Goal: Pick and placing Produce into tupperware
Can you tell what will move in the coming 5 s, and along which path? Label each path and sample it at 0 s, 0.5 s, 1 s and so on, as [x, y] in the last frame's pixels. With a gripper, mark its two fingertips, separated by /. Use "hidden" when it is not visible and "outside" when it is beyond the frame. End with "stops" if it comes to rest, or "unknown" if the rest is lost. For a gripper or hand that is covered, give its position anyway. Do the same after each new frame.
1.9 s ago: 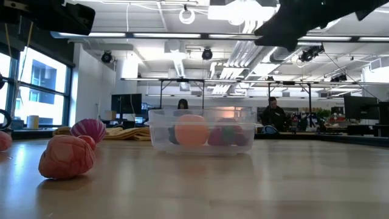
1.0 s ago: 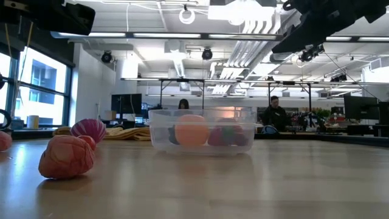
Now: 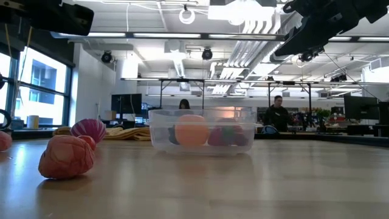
robot's left gripper: [82, 27]/[79, 26] [110, 5]/[108, 5] outside [104, 29]/[104, 28] [90, 68]/[90, 68] [101, 79]/[100, 79] [90, 79]/[89, 78] [78, 95]/[75, 94] [91, 97]/[75, 95] [96, 104]/[76, 102] [99, 114]/[81, 115]

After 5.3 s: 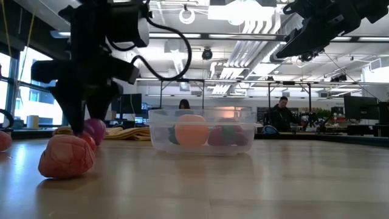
purple striped onion: [89, 131] [89, 131] [89, 131] [92, 130] [106, 109] [139, 61] [168, 80] [171, 98] [174, 115] [173, 124] [171, 129]
round orange fruit: [191, 130] [191, 130] [191, 130] [191, 130] [191, 130] [191, 130] [191, 130] [194, 129] [198, 129] stops
robot's left gripper: [99, 124]/[81, 125] [100, 127]/[83, 128] [100, 127]/[86, 127] [101, 126]/[87, 127] [114, 105]/[102, 104] [148, 59]/[136, 52] [180, 73]/[166, 67] [187, 94]/[171, 90] [189, 107]/[172, 105] [187, 113]/[169, 112] [186, 112]/[164, 112]

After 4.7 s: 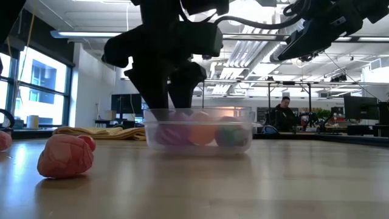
robot's left gripper: [186, 113]/[166, 112] [186, 100]/[166, 98] [165, 65]/[149, 61] [116, 45]/[97, 41] [91, 80]/[60, 79] [109, 101]/[86, 102] [104, 115]/[80, 117] [99, 127]/[75, 129] [99, 141]/[74, 145] [98, 141]/[72, 145] [95, 142]/[69, 146]

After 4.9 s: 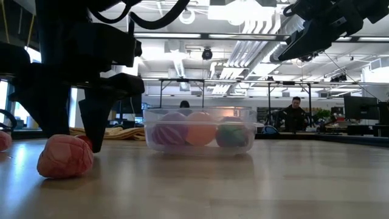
small red tomato: [82, 145] [79, 145] [80, 143] [95, 123] [152, 71] [180, 82] [180, 103] [176, 111] hidden hidden hidden
robot's left gripper: [96, 142]/[70, 145] [91, 143]/[75, 145] [94, 143]/[74, 146] [102, 123]/[84, 125] [163, 63]/[152, 63] [187, 81]/[179, 81] [184, 102]/[177, 103] [183, 107]/[175, 108] [183, 107]/[175, 108] [183, 117]/[173, 119] [183, 111]/[172, 112]

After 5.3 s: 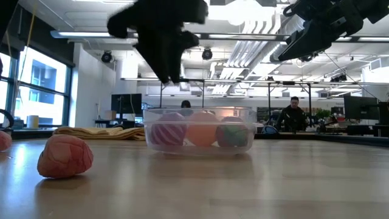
small pink potato: [1, 141] [1, 141] [1, 141] [1, 141] [1, 141] [1, 141] [2, 141] [3, 141] [6, 141] [12, 136] [45, 123]
robot's left gripper: [178, 78]/[169, 78] [123, 45]/[113, 43] [64, 66]/[52, 62] [26, 98]/[12, 93] [12, 112]/outside [14, 120]/outside [14, 133]/outside [16, 139]/outside [12, 139]/outside [14, 139]/outside [35, 115]/[21, 113]

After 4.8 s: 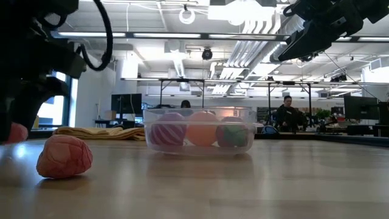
small pink potato: [15, 133] [90, 107] [165, 80] [178, 105] [177, 113] hidden hidden hidden hidden hidden hidden
robot's left gripper: [20, 132]/[3, 133] [95, 76]/[86, 73] [166, 78]/[161, 77] [184, 101]/[178, 101] [184, 113]/[177, 114] [184, 122]/[178, 124] [184, 122]/[177, 124] [185, 117]/[176, 119] [160, 66]/[150, 61] [83, 30]/[54, 22] [91, 67]/[47, 52]

